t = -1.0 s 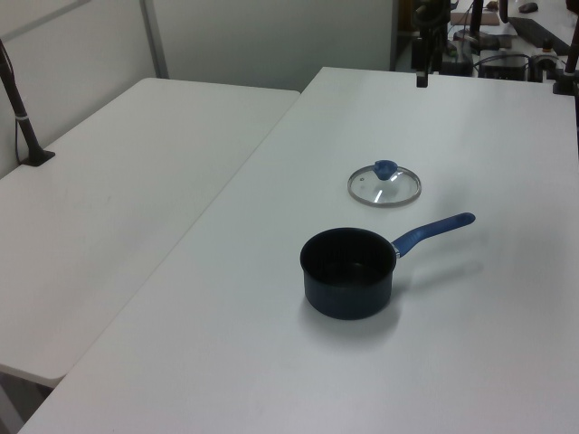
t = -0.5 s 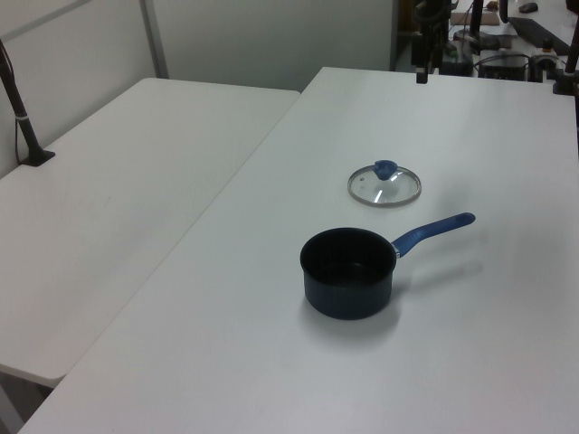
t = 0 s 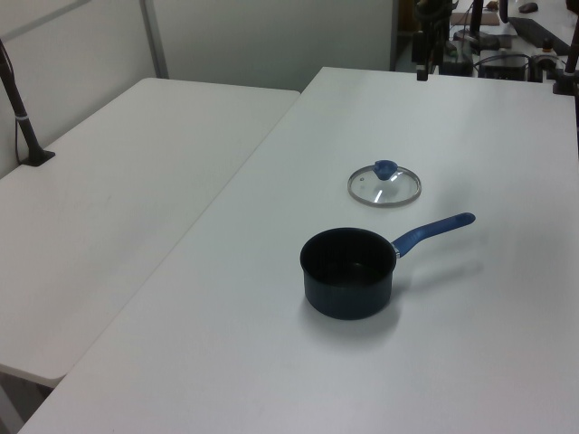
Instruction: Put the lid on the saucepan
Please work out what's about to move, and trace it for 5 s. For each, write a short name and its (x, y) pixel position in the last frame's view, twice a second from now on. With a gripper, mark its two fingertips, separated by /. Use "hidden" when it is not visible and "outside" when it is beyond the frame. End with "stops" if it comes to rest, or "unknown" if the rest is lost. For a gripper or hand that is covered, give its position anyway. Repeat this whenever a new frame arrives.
glass lid with blue knob: (385, 184) (385, 184) (385, 184) (385, 184) (385, 184) (385, 184) (384, 184) (384, 172) (390, 139) (386, 134) (371, 165)
gripper: (437, 66)/(423, 81) (438, 66)/(424, 81) (427, 85)/(412, 101) (408, 126)/(394, 143) (395, 159)/(384, 178) (390, 165)/(379, 183) (388, 168)/(380, 182) (389, 155)/(380, 169) (396, 121)/(386, 134) (392, 115)/(381, 128) (377, 146)/(365, 161)

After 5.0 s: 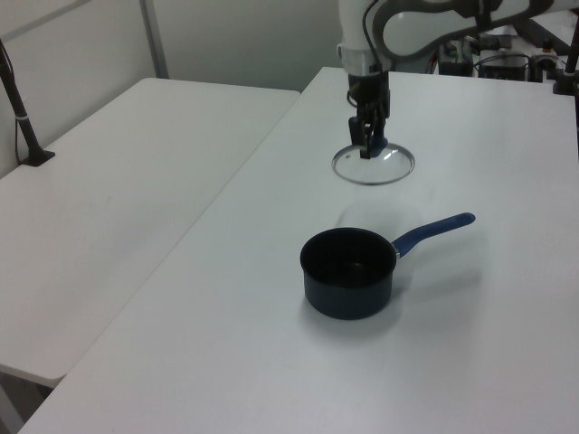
glass lid with blue knob: (373, 162) (363, 192) (359, 216) (352, 242) (351, 248) (351, 252) stops
gripper: (379, 142)/(367, 157) (367, 170)/(354, 187) (363, 194)/(350, 213) (356, 222)/(343, 243) (355, 225)/(342, 246) (355, 230)/(342, 251) (353, 231)/(340, 253) (356, 227)/(337, 258) (357, 198)/(339, 227) (383, 134)/(368, 158) (420, 72)/(409, 89)

